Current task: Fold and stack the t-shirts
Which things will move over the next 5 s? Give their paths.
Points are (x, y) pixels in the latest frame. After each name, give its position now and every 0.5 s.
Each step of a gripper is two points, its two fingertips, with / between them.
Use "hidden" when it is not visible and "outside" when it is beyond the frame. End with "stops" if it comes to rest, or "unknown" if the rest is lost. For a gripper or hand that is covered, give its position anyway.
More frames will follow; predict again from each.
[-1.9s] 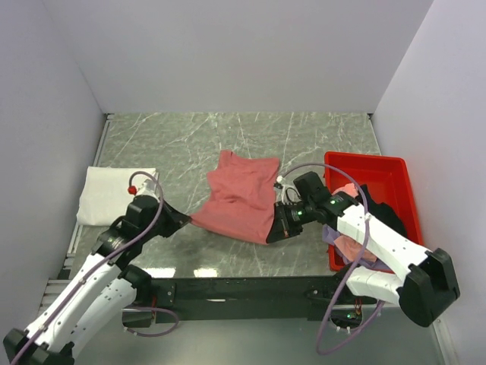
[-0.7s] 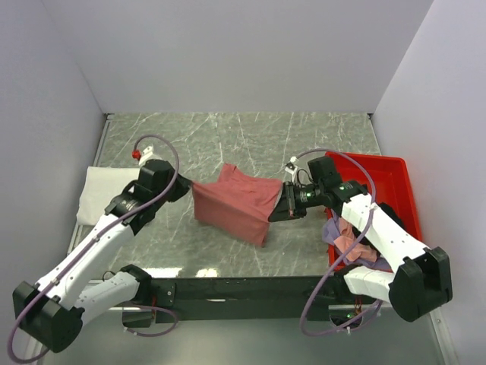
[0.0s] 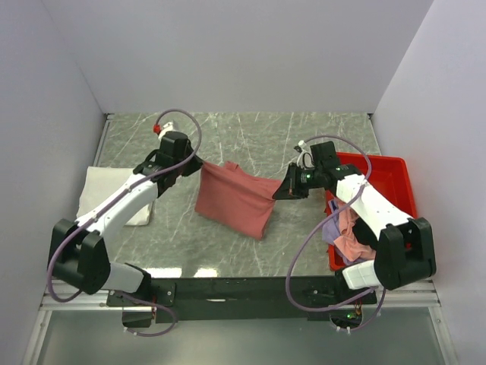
dusty red t-shirt: (236, 199) (237, 196) (239, 195) (240, 194) (240, 194) (240, 194) (240, 194) (240, 194) (242, 194) (245, 195) (227, 197)
robot's left gripper: (201, 161)/(201, 161) (208, 156)/(208, 156) (213, 157)/(213, 157) (203, 160)/(223, 148) (212, 183)/(232, 172) (208, 202)/(228, 191) (199, 192)/(220, 181) (197, 187)/(219, 178) (208, 192)/(226, 187) (222, 188)/(227, 188) (203, 188)/(206, 188)
robot's right gripper: (274, 197)/(274, 197) (276, 190)/(276, 190) (277, 186)/(277, 186) (274, 172)/(287, 179) (248, 197)/(261, 200) (250, 214)/(264, 218) (259, 203)/(274, 205) (280, 192)/(300, 194) (292, 190)/(315, 194) stops

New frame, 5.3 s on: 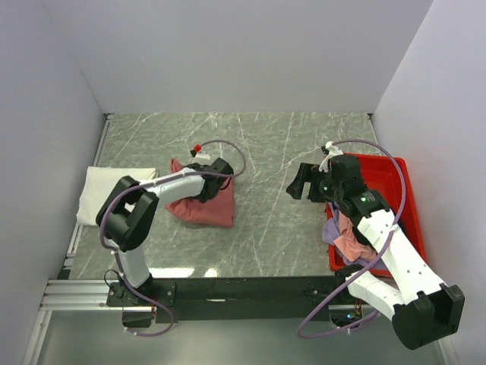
dusty red t-shirt: (204, 198) (169, 197) (150, 190) (140, 188) (131, 187) (122, 188) (119, 192) (115, 195) stops
robot's left gripper: (177, 191)/(180, 191) (144, 185)/(147, 186) (125, 176)/(128, 176) (121, 169)/(124, 169) (116, 168)/(119, 168) (93, 170)/(97, 169) (93, 179)/(97, 179) (76, 180)/(99, 172) (92, 163)/(117, 149) (137, 172)/(160, 157) (145, 185)/(166, 172)

